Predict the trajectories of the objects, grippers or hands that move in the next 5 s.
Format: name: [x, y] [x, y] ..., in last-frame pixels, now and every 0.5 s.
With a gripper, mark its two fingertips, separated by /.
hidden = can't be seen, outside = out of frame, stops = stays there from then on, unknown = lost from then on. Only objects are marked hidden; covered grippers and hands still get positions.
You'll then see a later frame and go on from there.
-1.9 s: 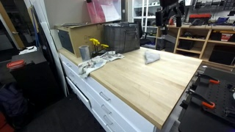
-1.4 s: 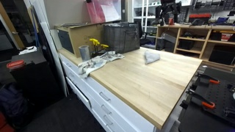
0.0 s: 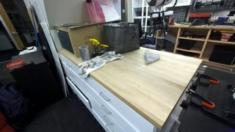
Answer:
gripper: [164, 37]/[154, 39] [163, 39]/[153, 40] [158, 48]/[148, 49] [154, 52]/[145, 53] [152, 51]/[144, 51] [151, 53]/[145, 52] [148, 49]/[147, 49] [147, 47]/[147, 47] [147, 47]/[147, 47] [152, 52]/[151, 52] [159, 51]/[158, 51]

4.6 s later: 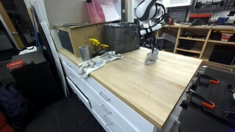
grey cloth: [152, 57] [153, 54] [154, 51] [156, 48] [158, 49] [160, 50] [162, 59] [163, 71] [163, 73] [163, 74] [163, 75]
gripper: [154, 53]/[153, 53] [159, 48]/[158, 49] [159, 34]/[159, 34] [161, 23]/[161, 23] [164, 13]/[163, 13] [163, 17]/[162, 17] [164, 35]/[163, 35] [173, 40]/[170, 42] [167, 43]/[159, 48] [166, 48]/[156, 52] [162, 55]/[152, 58]

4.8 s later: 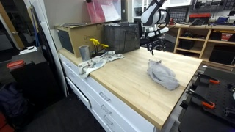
grey cloth: [163, 75] [163, 75] [163, 75] [163, 75] [162, 75] [162, 75] [162, 75] [162, 75] [162, 75] [165, 68] [166, 64]
gripper: [164, 52]/[153, 55] [162, 57]/[153, 60] [166, 58]/[162, 59] [164, 62]/[160, 63] [168, 57]/[159, 59] [167, 55]/[156, 58] [164, 60]/[156, 61] [160, 60]/[158, 61] [158, 61]/[158, 61] [169, 50]/[169, 50] [172, 44]/[172, 44]

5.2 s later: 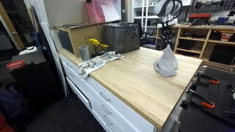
grey cloth: [166, 63] [161, 61] [146, 62] [135, 64] [136, 68] [138, 70] [140, 68] stops
gripper: [168, 44]/[168, 44] [152, 44]/[152, 44] [133, 44]/[132, 43] [129, 29]/[129, 29] [138, 38]/[138, 38] [148, 42]/[148, 42] [153, 38]/[149, 38] [154, 44]/[144, 45] [149, 50]/[138, 50] [144, 59]/[133, 61] [145, 66]/[134, 68]

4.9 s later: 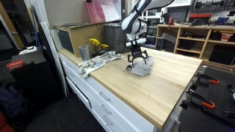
grey cloth: [141, 67] [141, 67] [141, 67] [141, 67] [141, 67] [141, 67] [141, 67] [141, 66] [143, 65] [146, 63] [153, 61]
gripper: [145, 65]/[134, 67] [142, 67]/[131, 69] [140, 68]/[129, 70] [139, 70]/[130, 72] [139, 70]/[134, 72] [147, 62]/[136, 68] [150, 61]/[141, 68] [151, 66]/[146, 69] [149, 65]/[148, 65] [163, 54]/[162, 55] [174, 47]/[173, 48]

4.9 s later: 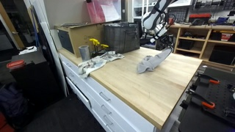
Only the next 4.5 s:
grey cloth: [153, 61] [156, 62] [159, 63] [161, 63] stops
gripper: [173, 48]/[173, 48] [180, 47]/[180, 47] [186, 47]/[181, 49] [180, 43]/[171, 47] [169, 50]/[159, 53] [166, 59]/[155, 60] [168, 64]/[156, 64] [173, 67]/[161, 66] [173, 68]/[162, 67] [172, 66]/[161, 65]

